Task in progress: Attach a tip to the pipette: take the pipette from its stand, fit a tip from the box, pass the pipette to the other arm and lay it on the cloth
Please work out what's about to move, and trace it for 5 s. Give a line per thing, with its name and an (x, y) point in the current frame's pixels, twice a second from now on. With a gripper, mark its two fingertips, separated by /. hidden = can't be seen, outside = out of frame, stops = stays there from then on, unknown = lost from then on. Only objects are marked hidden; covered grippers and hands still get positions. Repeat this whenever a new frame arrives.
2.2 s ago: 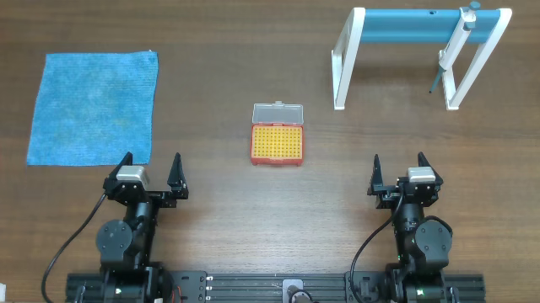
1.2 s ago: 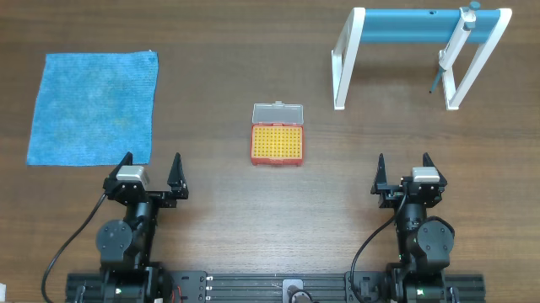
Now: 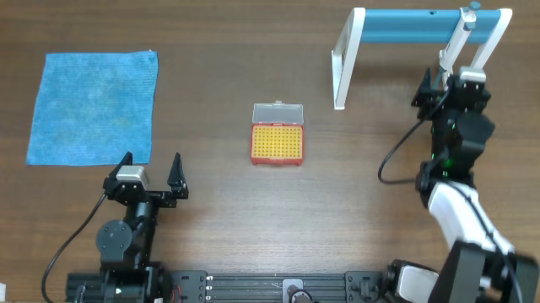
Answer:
white and blue pipette: (456, 44) (454, 43) (453, 43) (453, 45) (355, 82) (282, 106) (275, 107) (274, 110) (272, 111) (272, 113) (271, 106)
yellow pipette tip: (276, 141) (276, 141) (276, 141) (276, 141) (276, 141) (276, 141) hidden hidden hidden hidden (291, 167)
robot's right gripper: (430, 65)/(470, 71) (429, 46)/(467, 49) (443, 44)/(448, 45) (446, 41)/(452, 41) (333, 70)/(339, 67) (261, 104)/(264, 100) (259, 110)/(263, 106) (258, 113)/(262, 109) (259, 116)/(262, 112) (259, 119)/(262, 115) (255, 115)/(258, 110)

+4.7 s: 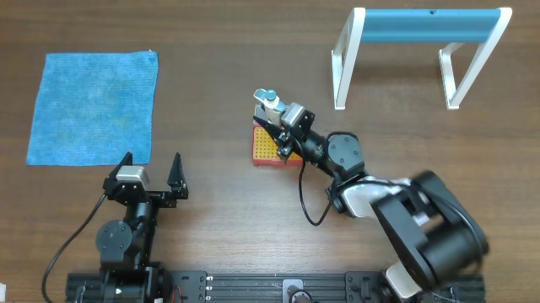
white and blue pipette: (273, 114) (270, 100) (272, 104) (271, 107) (266, 116) (267, 116) (169, 155) (118, 111) (95, 96) stops
yellow pipette tip: hidden (291, 167) (281, 183) (278, 191) (278, 200) (281, 198) (212, 218) hidden hidden (81, 154) (81, 154)
robot's left gripper: (131, 150)/(175, 151) (131, 150)/(175, 151) (196, 166)/(204, 167) (213, 90)/(210, 90) (282, 92)/(277, 107) (277, 91)/(277, 93) (167, 142)/(171, 137) (85, 82)/(92, 82) (84, 79)/(116, 82) (14, 49)/(73, 47) (83, 183)/(138, 175)
robot's right gripper: (258, 113)/(261, 108) (256, 123)/(259, 119) (254, 128)/(257, 127) (252, 130)/(255, 129) (247, 144)/(249, 142) (242, 148)/(254, 139) (304, 138)/(323, 135) (291, 130)/(313, 132) (288, 119)/(310, 124) (306, 115)/(332, 112) (347, 174)/(380, 162)

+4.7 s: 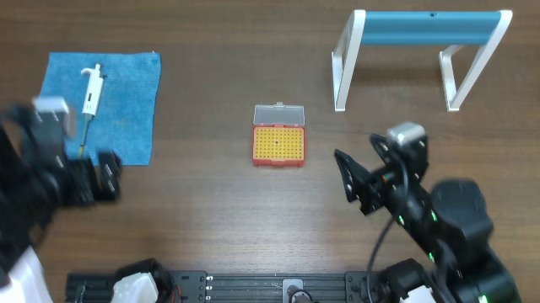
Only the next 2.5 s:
robot's left gripper: (46, 141)/(107, 138) (85, 183)/(139, 174) (108, 144)/(163, 154) (127, 149)/(173, 151) stops
robot's right gripper: (334, 149)/(366, 136) (351, 195)/(382, 184) (351, 197)/(383, 186) (352, 197)/(383, 186) (364, 156)/(409, 147) (368, 158)/(409, 154)

